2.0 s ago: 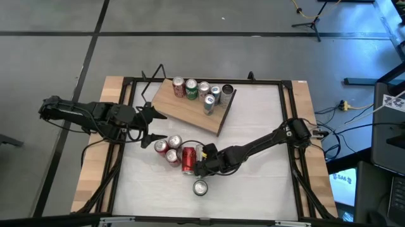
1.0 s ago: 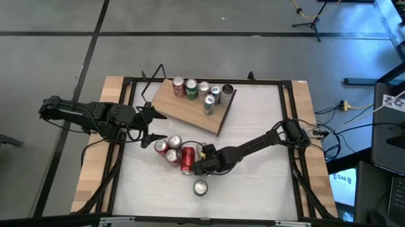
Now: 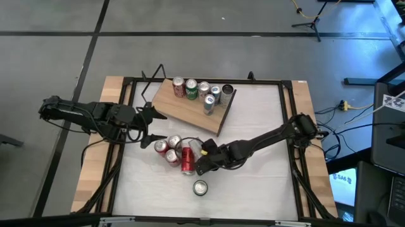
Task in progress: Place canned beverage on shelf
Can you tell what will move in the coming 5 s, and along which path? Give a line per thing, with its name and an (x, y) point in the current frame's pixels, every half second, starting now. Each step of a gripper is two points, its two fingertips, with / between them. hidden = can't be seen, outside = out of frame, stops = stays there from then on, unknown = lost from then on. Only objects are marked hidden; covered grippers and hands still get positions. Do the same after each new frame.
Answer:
tall silver can with black top: (199, 153) (187, 155) (183, 157) (180, 155) (179, 153) (179, 151) (178, 151) (178, 151) (179, 151) (180, 151) (188, 142)
robot's left gripper: (168, 119)/(168, 137) (171, 127)/(167, 145) (174, 138)/(167, 155) (175, 139)/(168, 156) (176, 138)/(168, 156) (176, 139)/(169, 155) (175, 141)/(170, 152) (175, 142)/(170, 152) (175, 142)/(170, 153) (175, 141)/(171, 152) (181, 133)/(178, 144)
robot's right gripper: (198, 162)/(206, 157) (184, 164)/(188, 155) (185, 166)/(188, 155) (182, 165)/(185, 154) (180, 161)/(183, 150) (178, 160)/(182, 149) (178, 160)/(181, 149) (178, 160)/(181, 149) (178, 163)/(181, 150) (184, 170)/(187, 152) (206, 163)/(210, 144)

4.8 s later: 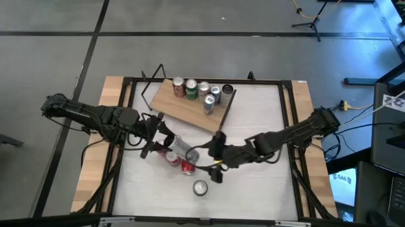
tall silver can with black top: (181, 149) (197, 131) (208, 116) (212, 114) (216, 112) (218, 108) (219, 105) stops
robot's left gripper: (177, 137)/(173, 148) (193, 121)/(192, 133) (207, 107)/(206, 117) (210, 109)/(209, 119) (216, 108)/(215, 118) (218, 104)/(218, 114) (219, 99)/(220, 108) stops
robot's right gripper: (197, 166)/(200, 147) (221, 156)/(226, 138) (228, 152)/(236, 134) (228, 152)/(236, 134) (227, 152)/(235, 135) (227, 152)/(235, 134) (227, 151)/(235, 133) (227, 149)/(235, 132) (227, 149)/(235, 132) (234, 127)/(245, 111) (240, 118)/(250, 103)

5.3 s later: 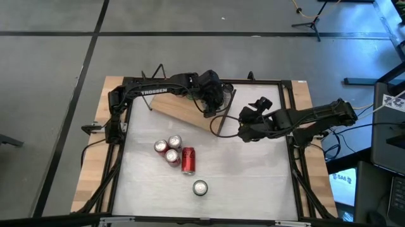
robot's left gripper: (219, 98)/(220, 108) (219, 98)/(220, 108) (219, 97)/(220, 109) (218, 94)/(219, 108) (218, 90)/(219, 104) (206, 96)/(205, 110) (190, 114)/(190, 131) (177, 125)/(184, 139) (166, 133)/(179, 141) (169, 135)/(182, 141) (170, 137)/(183, 143)
robot's right gripper: (239, 120)/(249, 105) (239, 120)/(249, 105) (239, 120)/(249, 105) (239, 120)/(249, 105) (239, 120)/(249, 106) (238, 121)/(248, 107) (229, 134)/(236, 118) (233, 148)/(237, 129) (234, 155)/(237, 136) stops

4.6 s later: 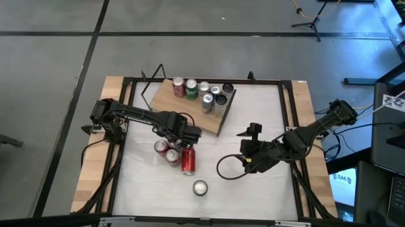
tall red can: (188, 161) (188, 161) (188, 161) (190, 161) (192, 161) (195, 161) (196, 161) (194, 161) (191, 161) stops
short silver can: (176, 144) (176, 144) (176, 144) (177, 144) (180, 144) (182, 144) (183, 144) (183, 144) (183, 143) stops
robot's left gripper: (168, 135)/(182, 141) (170, 137)/(183, 143) (171, 137)/(183, 143) (173, 137)/(183, 143) (179, 135)/(184, 145) (189, 132)/(186, 143) (189, 132)/(186, 144) (189, 130)/(186, 145) (188, 129)/(187, 145) (184, 130)/(192, 144) (184, 130)/(192, 144)
robot's right gripper: (234, 155)/(237, 136) (234, 155)/(237, 136) (244, 149)/(246, 130) (248, 152)/(247, 135) stops

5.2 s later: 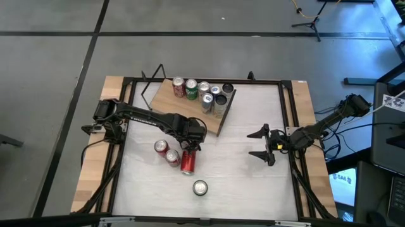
robot's left gripper: (182, 131)/(192, 144) (183, 133)/(191, 142) (188, 133)/(189, 144) (190, 132)/(188, 145) (192, 130)/(190, 144) (192, 129)/(191, 143) (191, 128)/(192, 142) (191, 126)/(192, 141) (189, 129)/(194, 142) stops
robot's right gripper: (249, 153)/(247, 137) (248, 153)/(247, 138) (248, 153)/(247, 138) (248, 149)/(248, 134) (245, 141)/(244, 126) stops

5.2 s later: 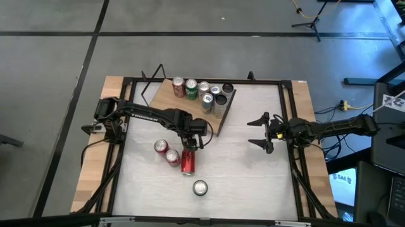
short silver can: (189, 139) (188, 139) (188, 139) (188, 139) (188, 139) (187, 140) (187, 142) (187, 138) (192, 118) (196, 104) (197, 103)
robot's left gripper: (189, 130)/(192, 141) (194, 133)/(190, 144) (193, 132)/(190, 145) (193, 131)/(191, 146) (191, 130)/(191, 146) (192, 133)/(191, 149) (188, 135)/(188, 148) (190, 133)/(189, 144) (192, 114)/(192, 126) (190, 100)/(192, 110) (192, 101)/(194, 112)

